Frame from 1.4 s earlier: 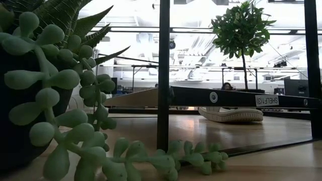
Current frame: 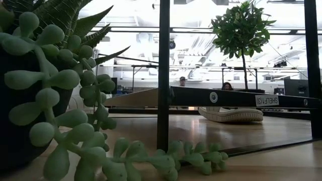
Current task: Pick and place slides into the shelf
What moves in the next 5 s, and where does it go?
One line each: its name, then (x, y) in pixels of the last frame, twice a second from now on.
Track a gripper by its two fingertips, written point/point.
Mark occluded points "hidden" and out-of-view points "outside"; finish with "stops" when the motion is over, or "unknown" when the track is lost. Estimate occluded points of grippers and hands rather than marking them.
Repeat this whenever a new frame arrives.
black robot gripper: outside outside (221, 20)/(225, 19) (220, 46)/(226, 45) (221, 71)/(226, 69) (224, 92)/(226, 89) (224, 98)/(226, 94) (226, 100)/(227, 97) (228, 103)/(227, 99) (230, 105)/(228, 101) (232, 103)/(230, 100)

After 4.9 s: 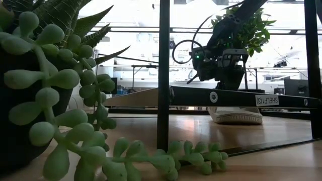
beige slide sandal: (234, 111) (233, 101) (232, 92) (231, 74) (223, 45) (219, 27) (218, 19) (213, 12) (202, 20) (200, 27) (207, 38)
black robot gripper: (232, 105)/(230, 102) (231, 95)/(230, 93) (230, 86)/(230, 84) (230, 67)/(230, 65) (222, 35)/(224, 35) (214, 16)/(217, 18) (205, 8)/(209, 10) (194, 2)/(199, 4) (177, 11)/(181, 13) (170, 16)/(174, 19) (169, 30)/(173, 31)

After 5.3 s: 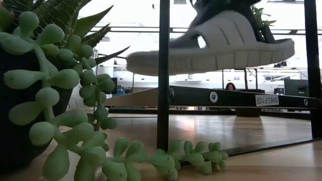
beige slide sandal: (212, 49) (215, 48) (206, 52) (206, 55) (205, 54) (206, 54) (206, 53) (206, 53) (204, 54) (204, 55) (205, 64)
black robot gripper: (167, 46)/(171, 45) (167, 44)/(171, 44) (166, 44)/(170, 44) (168, 46)/(171, 46) (168, 45)/(171, 45) (167, 45)/(171, 45) (166, 44)/(170, 44) (162, 45)/(169, 44) (153, 47)/(166, 46) (156, 42)/(168, 44) (182, 51)/(178, 44)

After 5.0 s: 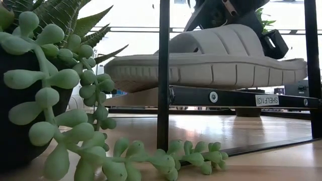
black robot gripper: (181, 51)/(177, 44) (199, 54)/(183, 43) (203, 55)/(186, 42) (207, 55)/(188, 41) (210, 51)/(189, 37) (220, 44)/(200, 33) (216, 25)/(201, 9) outside outside outside outside

